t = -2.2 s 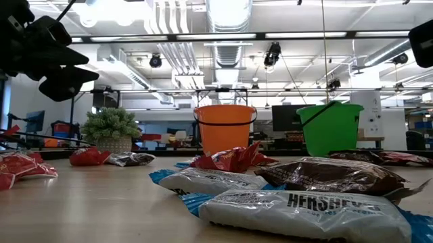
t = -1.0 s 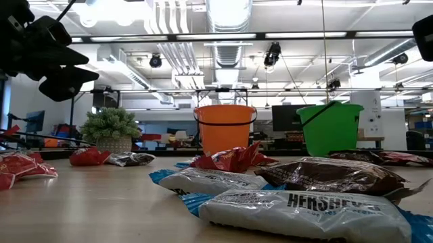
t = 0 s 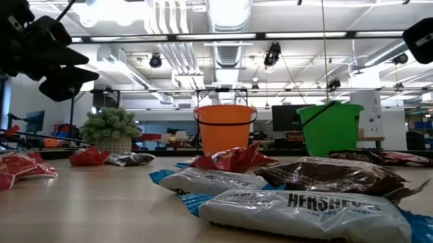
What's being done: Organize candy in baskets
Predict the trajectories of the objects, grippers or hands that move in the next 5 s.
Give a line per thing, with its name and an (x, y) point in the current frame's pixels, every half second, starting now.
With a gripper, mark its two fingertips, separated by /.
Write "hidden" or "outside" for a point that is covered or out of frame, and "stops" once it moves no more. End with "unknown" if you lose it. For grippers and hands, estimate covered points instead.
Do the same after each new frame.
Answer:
robot's left gripper: (96, 78)/(88, 65) (96, 77)/(88, 65) (96, 77)/(88, 65) (97, 78)/(88, 65) (97, 82)/(91, 67) (103, 89)/(100, 75) (107, 79)/(103, 64) (108, 68)/(103, 52) (107, 71)/(100, 55) (106, 57)/(97, 38) (104, 38)/(94, 17)
robot's right gripper: outside outside (396, 24)/(395, 25) (368, 48)/(368, 48) (367, 49)/(367, 50) (364, 54)/(364, 54) stops

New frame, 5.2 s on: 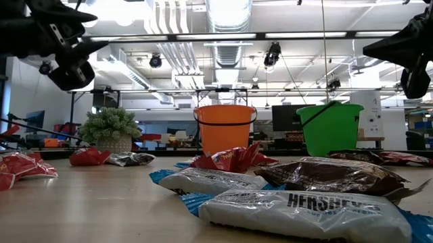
robot's left gripper: (107, 44)/(97, 23) (117, 46)/(110, 25) (125, 44)/(119, 24) (128, 35)/(119, 12) (122, 25)/(111, 5) (135, 33)/(126, 16) (135, 29)/(126, 12) (147, 30)/(140, 14) (151, 9)/outside outside outside
robot's right gripper: (364, 54)/(364, 54) (364, 54)/(364, 54) (364, 54)/(364, 55) (364, 54)/(364, 54) (364, 54)/(364, 55) (364, 54)/(364, 54) (365, 53)/(364, 54) (365, 52)/(365, 53) (364, 24)/(364, 24) outside outside

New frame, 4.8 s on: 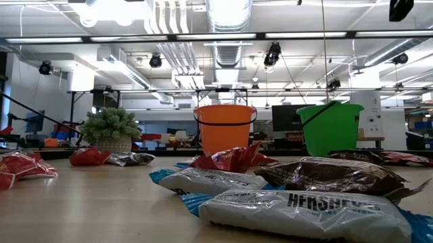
robot's left gripper: outside outside outside outside (143, 26)/(142, 11) (126, 74)/(126, 62) (120, 113)/(125, 104) (124, 120)/(132, 113) (123, 137)/(132, 132) (129, 155)/(138, 154) (124, 155)/(133, 156)

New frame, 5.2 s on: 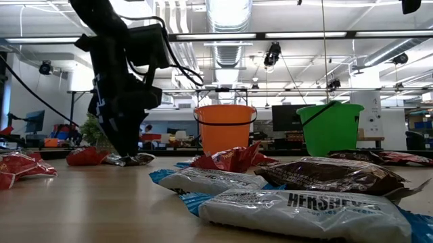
brown wrapped candy bar: (135, 159) (135, 159) (135, 159) (135, 159) (138, 159) (136, 158) (142, 148) (164, 107) (191, 53) (205, 28) (207, 17)
robot's left gripper: (125, 156)/(133, 156) (127, 156)/(136, 156) (129, 156)/(137, 155) (130, 158)/(138, 157) (128, 169)/(135, 169) (133, 166)/(133, 166) (136, 154)/(136, 154) (172, 106)/(172, 106) (190, 53)/(190, 53) (206, 33)/(206, 33) (206, 17)/(206, 17)
robot's right gripper: outside outside outside outside outside outside outside outside outside outside outside/(276, 6)

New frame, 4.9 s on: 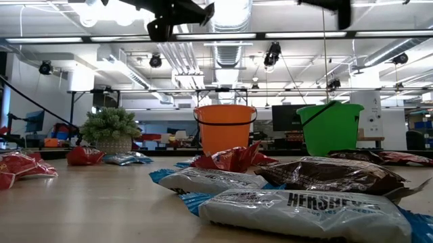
brown wrapped candy bar: (207, 14) (208, 28) (209, 32) (211, 32) (210, 30) (210, 28) (209, 28) (209, 28) (219, 45) (257, 60) (295, 74)
robot's left gripper: (207, 17)/(207, 17) (206, 31)/(206, 31) (212, 36)/(212, 36) (211, 33)/(211, 33) (210, 30)/(210, 30) (211, 27)/(211, 27) (211, 27)/(211, 27) (210, 29)/(211, 24) (203, 26)/(205, 14) (191, 7)/outside (187, 12)/(187, 2)
robot's right gripper: outside/(289, 4) outside/(239, 2) (211, 22)/(220, 34) (214, 24)/(223, 35) (212, 19)/(221, 31) (211, 24)/(217, 33) (214, 27)/(214, 27) (214, 27)/(214, 27) (224, 42)/(224, 42) (254, 63)/(254, 63) (298, 68)/(298, 68)

